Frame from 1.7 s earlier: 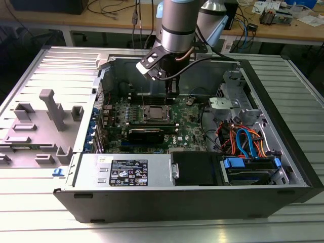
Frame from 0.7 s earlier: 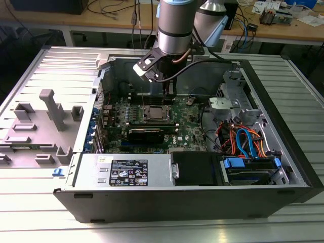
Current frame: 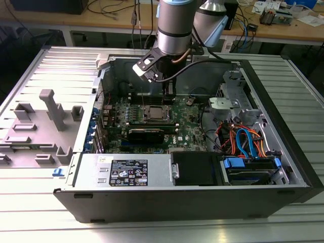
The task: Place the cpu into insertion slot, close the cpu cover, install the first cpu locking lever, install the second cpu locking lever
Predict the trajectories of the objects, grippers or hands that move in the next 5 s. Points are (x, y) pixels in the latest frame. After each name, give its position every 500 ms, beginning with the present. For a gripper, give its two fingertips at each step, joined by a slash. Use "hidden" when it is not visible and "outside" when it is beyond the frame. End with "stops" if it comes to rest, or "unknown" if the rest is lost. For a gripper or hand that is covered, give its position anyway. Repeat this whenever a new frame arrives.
metal CPU locking lever: (167, 111) (166, 111) (165, 111) (165, 111) (165, 111) (163, 112) (161, 113) (159, 113) (158, 114) stops
gripper: (166, 104)/(166, 104) (163, 105)/(163, 104) (162, 105)/(162, 105) (162, 105)/(162, 105) (162, 105)/(162, 105) (159, 106)/(159, 105) (156, 107)/(156, 107) (154, 109)/(154, 109) (150, 110)/(150, 110) stops

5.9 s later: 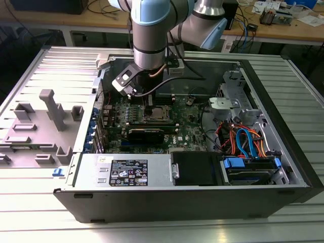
gripper: (148, 113)/(148, 113) (148, 113)/(148, 113) (149, 113)/(149, 112) (153, 113)/(153, 112) (155, 113)/(155, 112) (156, 113)/(156, 112) (156, 113)/(156, 112) (156, 111)/(156, 111) (156, 108)/(156, 107) (156, 103)/(156, 103) (156, 103)/(156, 103)

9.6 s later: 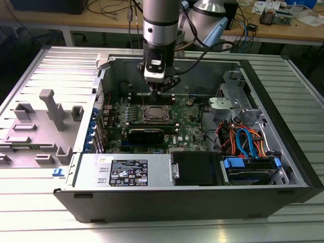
gripper: (157, 98)/(156, 98) (157, 98)/(156, 98) (154, 98)/(154, 98) (150, 98)/(149, 98) (146, 98)/(146, 98) (146, 98)/(145, 98) stops

